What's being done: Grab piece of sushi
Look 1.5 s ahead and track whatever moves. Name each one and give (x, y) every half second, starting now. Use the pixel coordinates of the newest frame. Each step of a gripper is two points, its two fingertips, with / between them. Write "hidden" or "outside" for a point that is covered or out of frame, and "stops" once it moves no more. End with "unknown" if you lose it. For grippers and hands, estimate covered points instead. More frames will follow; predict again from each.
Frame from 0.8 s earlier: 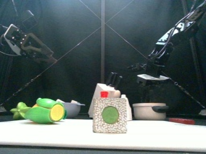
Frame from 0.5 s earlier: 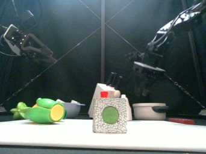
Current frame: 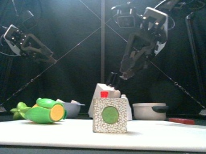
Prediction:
right gripper: (124, 78)/(121, 78) (100, 79)/(101, 85) (100, 92)/(102, 95) (100, 105)/(104, 104)

